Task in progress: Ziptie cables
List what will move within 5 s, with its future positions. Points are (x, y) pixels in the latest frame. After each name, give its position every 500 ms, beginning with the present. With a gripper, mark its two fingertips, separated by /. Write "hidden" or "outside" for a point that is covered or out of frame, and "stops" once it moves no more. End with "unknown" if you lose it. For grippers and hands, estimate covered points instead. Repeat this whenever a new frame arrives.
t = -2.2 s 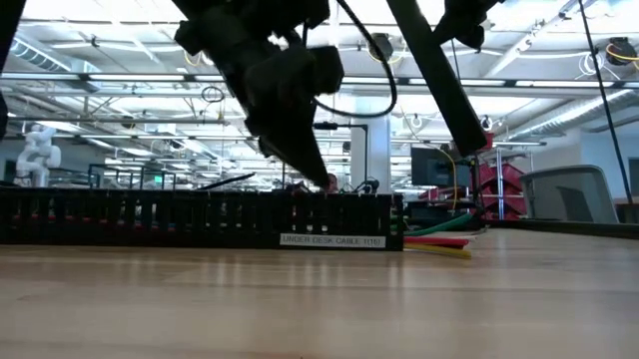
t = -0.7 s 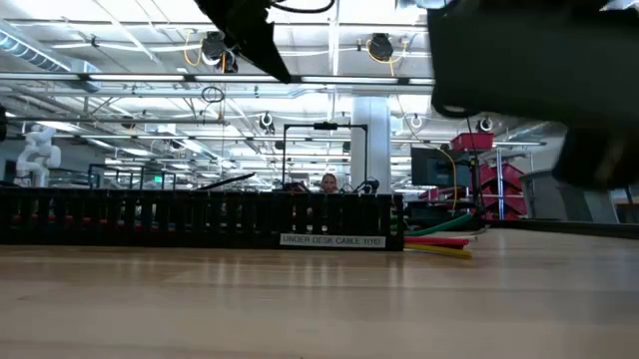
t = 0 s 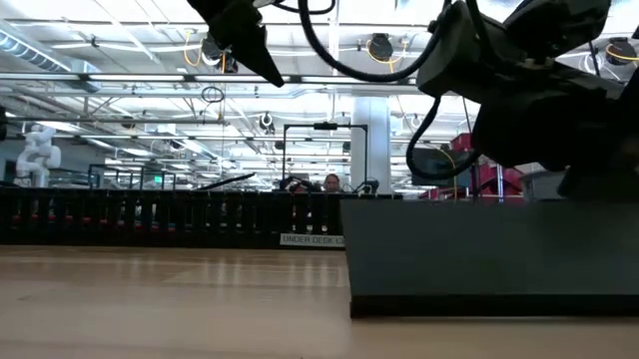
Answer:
black raceway cover: (499, 257) (499, 301) (499, 301) (499, 301) (499, 301) (500, 302) (507, 304) (513, 306) (497, 286) (487, 264) (464, 269)
robot's left gripper: (282, 83)/(282, 83) (282, 83)/(282, 83) (282, 83)/(282, 83) (300, 86)/(300, 86) (475, 88)/(475, 88) (523, 171)/(523, 171) (564, 210)/(564, 210) (553, 279)/(553, 279) (501, 297)/(501, 297) (445, 273)/(445, 273) (416, 308)/(416, 308)
robot's right gripper: outside outside (620, 263)/(578, 277) (489, 123)/(489, 123) (517, 72)/(517, 72) (529, 105)/(529, 105) (532, 101)/(532, 101) (536, 95)/(536, 95) stops

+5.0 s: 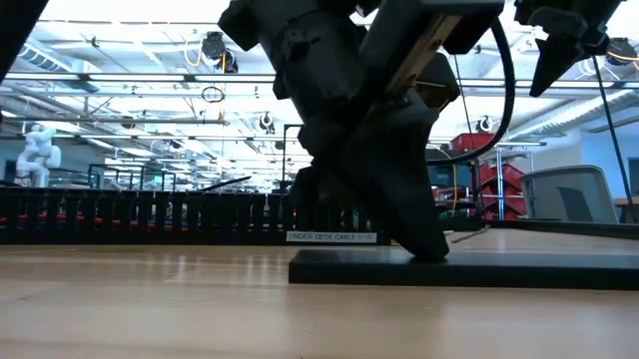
black raceway cover: (464, 269) (459, 261) (462, 256) (479, 256) (490, 255) stops
robot's left gripper: (416, 308)/(416, 308) (391, 302)/(391, 302) (378, 296)/(378, 296) (391, 298)/(391, 298) (444, 248)/(444, 248) (454, 203)/(462, 198) outside outside outside stops
robot's right gripper: (533, 95)/(533, 95) (533, 94)/(533, 94) (529, 93)/(529, 93) (525, 92)/(525, 92) (523, 91)/(523, 91) (523, 91)/(523, 91) (509, 66)/(504, 79) (554, 121)/(504, 162) (433, 198)/(413, 204) (407, 221)/(399, 221) (414, 258)/(407, 253)

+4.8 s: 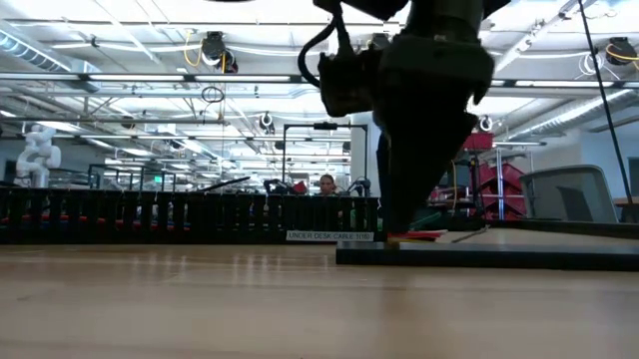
robot's right gripper: (394, 228)/(393, 231) (412, 265)/(408, 258) (433, 271)/(420, 262) (433, 271)/(423, 264) (426, 264)/(417, 259) (418, 251)/(406, 249) (414, 209)/(401, 214) (427, 228)/(413, 236) (418, 235)/(403, 237) (408, 211)/(397, 217) (410, 233)/(405, 230)

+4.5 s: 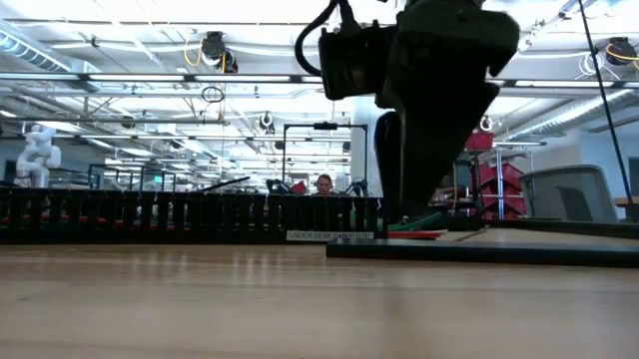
black raceway cover: (481, 252) (481, 252) (481, 252) (482, 253) (480, 254) (477, 254) (479, 232) (478, 243) (477, 254) stops
robot's left gripper: outside outside outside outside outside outside outside (207, 53)/(206, 51) (222, 131)/(222, 129) (290, 186)/(295, 179) (297, 221)/(302, 217)
robot's right gripper: (408, 210)/(397, 217) (407, 229)/(403, 227) (423, 259)/(421, 253) (421, 260)/(421, 255) (415, 259)/(415, 259) (414, 256)/(413, 257) (413, 223)/(410, 231) (417, 194)/(409, 206) (434, 154)/(422, 172) (464, 151)/(448, 167) (467, 80)/(456, 101)

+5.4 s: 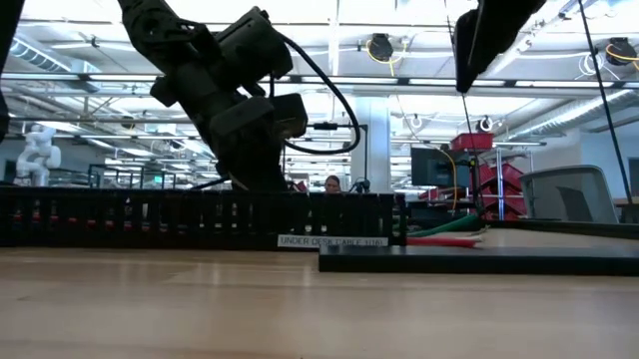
black raceway cover: (479, 260) (480, 261) (481, 262) (481, 263) (481, 263) (481, 263) (482, 265) (484, 252) (489, 215) (483, 168) (480, 176)
robot's left gripper: (293, 225)/(295, 218) (293, 223)/(296, 217) (326, 134)/(329, 125) (284, 59)/(286, 48) (273, 73)/(277, 63) (273, 74)/(277, 64) (271, 76)/(275, 67) (270, 77)/(274, 68) (270, 77)/(274, 68) (263, 85)/(267, 79) (245, 101)/(247, 97)
robot's right gripper: (473, 75)/(464, 91) (562, 62)/(525, 98) (581, 179)/(529, 190) (595, 229)/(538, 231) (584, 234)/(508, 228) (593, 304)/(519, 281) (597, 309)/(538, 293) (593, 292)/(532, 279) (564, 231)/(516, 233) (520, 178)/(490, 187) (484, 187)/(463, 192)

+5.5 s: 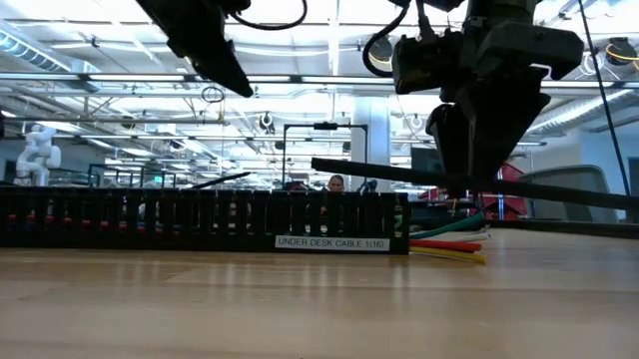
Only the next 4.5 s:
robot's left gripper: (250, 95)/(247, 86) (284, 102)/(283, 85) (314, 133)/(315, 119) (333, 140)/(337, 127) (331, 162)/(335, 151) (326, 189)/(331, 183) (326, 192)/(330, 186) (330, 167)/(336, 158) (341, 114)/(348, 99) (313, 119)/(319, 107)
robot's right gripper: (470, 188)/(455, 194) (466, 187)/(451, 194) (469, 186)/(452, 194) (467, 185)/(450, 194) (468, 186)/(451, 194) (467, 187)/(451, 194) (469, 186)/(453, 195) (466, 185)/(450, 194) (487, 186)/(465, 195) (477, 186)/(458, 194)

